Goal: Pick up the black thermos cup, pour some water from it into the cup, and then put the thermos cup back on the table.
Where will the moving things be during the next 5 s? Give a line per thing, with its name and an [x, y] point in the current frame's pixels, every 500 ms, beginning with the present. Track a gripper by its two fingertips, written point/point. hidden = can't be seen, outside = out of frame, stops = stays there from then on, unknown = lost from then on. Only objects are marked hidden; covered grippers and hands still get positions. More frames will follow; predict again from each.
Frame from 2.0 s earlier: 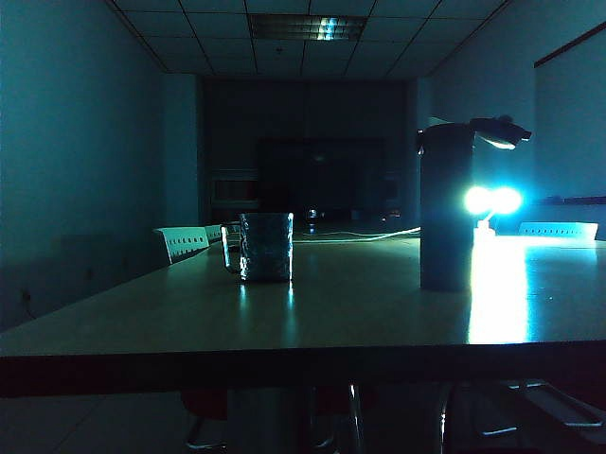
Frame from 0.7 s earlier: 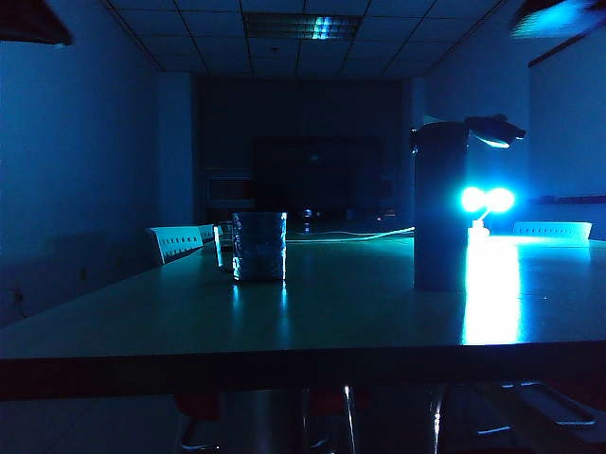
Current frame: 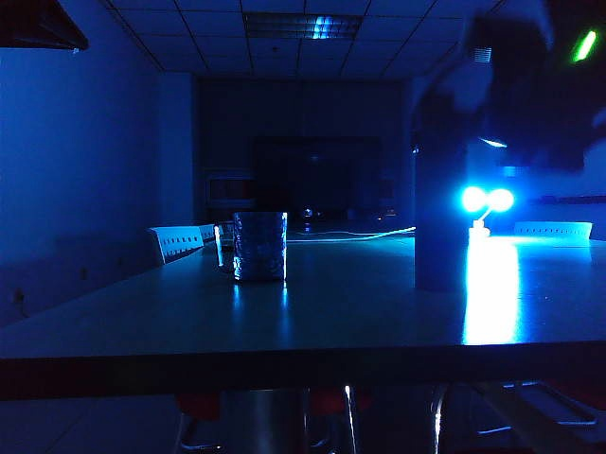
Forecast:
black thermos cup: [443, 203] [443, 203] [443, 203] [443, 203] [442, 203] [429, 180] [412, 162] [390, 162] [364, 167] [337, 181] [329, 194]
left gripper: [88, 44]/[83, 48] [89, 46]/[84, 49] [90, 46]/[85, 50] [92, 46]/[87, 50] [92, 49]/[87, 53] [96, 67]/[91, 71] [107, 90]/[101, 94] [128, 118]/[122, 123] [140, 133]/[134, 138] stops
right gripper: [431, 147]/[507, 170] [416, 182]/[502, 204] [413, 191]/[489, 208] [411, 199]/[476, 212] [413, 203]/[467, 214] [403, 181]/[455, 186] [388, 165]/[438, 165] [368, 170]/[416, 163] [345, 179]/[389, 165] [324, 196]/[361, 173] [319, 212]/[349, 178]

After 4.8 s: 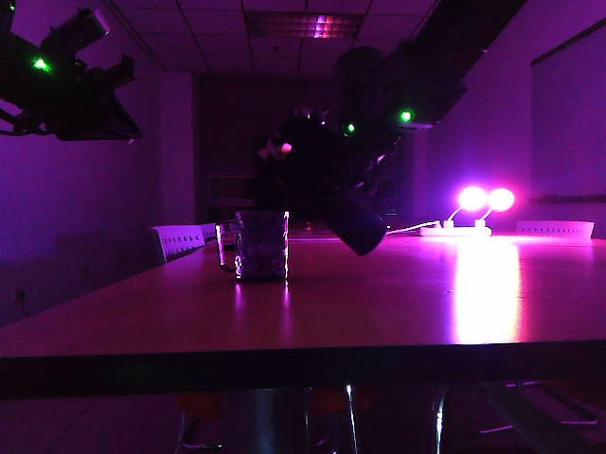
black thermos cup: [327, 191] [331, 195] [335, 194] [332, 191] [338, 187] [342, 184] [342, 182] [338, 179] [335, 177] [334, 175] [331, 175]
left gripper: [142, 134]/[136, 139] [143, 134]/[138, 139] [145, 133]/[139, 138] [148, 133]/[143, 138] [166, 133]/[161, 138] [168, 136]/[164, 141] [168, 139]/[163, 145] stops
right gripper: [316, 207]/[350, 178] [322, 215]/[349, 177] [328, 218]/[349, 175] [331, 219]/[347, 173] [341, 217]/[352, 168] [348, 214]/[354, 165] [350, 212]/[354, 163] [348, 209]/[350, 160] [347, 205]/[348, 156] [345, 203]/[347, 154] [338, 203]/[345, 155]

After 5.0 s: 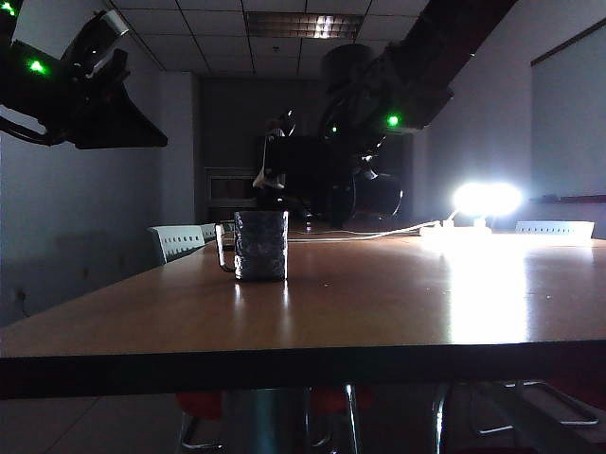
left gripper: [168, 141]/[163, 147] [168, 142]/[163, 147] [168, 142]/[163, 148] [168, 142]/[163, 148] [168, 144]/[163, 149] [174, 142]/[169, 148] [187, 138]/[183, 144] stops
right gripper: [337, 203]/[345, 155] [341, 201]/[345, 153] [345, 199]/[344, 150] [347, 196]/[342, 148] [347, 195]/[341, 147] [347, 195]/[341, 147] [347, 195]/[341, 147] [347, 195]/[341, 147] [347, 195]/[341, 147] [342, 198]/[344, 150] [331, 200]/[348, 154]

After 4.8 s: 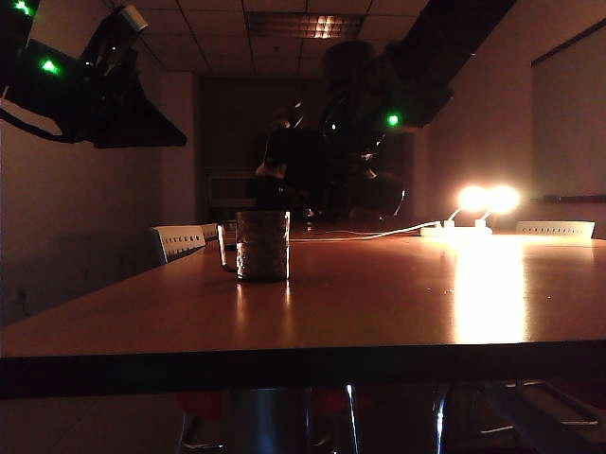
black thermos cup: [331, 172] [331, 172] [349, 167] [404, 145] [434, 129] [406, 131] [415, 142] [415, 147] [400, 157] [393, 172] [391, 193]
right gripper: [333, 201]/[347, 153] [329, 200]/[349, 154] [336, 189]/[368, 151] [384, 162]/[420, 128] [411, 141]/[451, 112] [382, 136]/[429, 123] [389, 143]/[438, 143] [388, 148]/[438, 150] [375, 157]/[424, 160] [369, 171]/[417, 176] [367, 191]/[414, 196]

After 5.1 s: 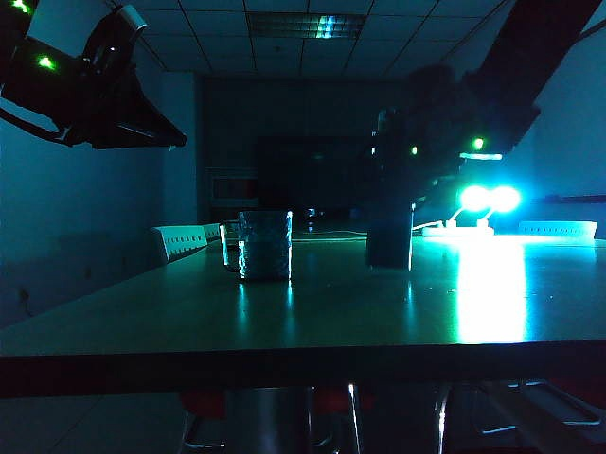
left gripper: [187, 140]/[182, 146] [187, 140]/[182, 146] [187, 140]/[182, 146] [172, 83]/[167, 89] outside outside outside outside outside outside outside
right gripper: [366, 196]/[414, 201] [364, 195]/[414, 201] [362, 183]/[431, 193] [379, 115]/[436, 147] outside [524, 8]/[528, 15] [527, 27]/[531, 34] [529, 42]/[533, 48] [529, 43]/[533, 48] outside outside

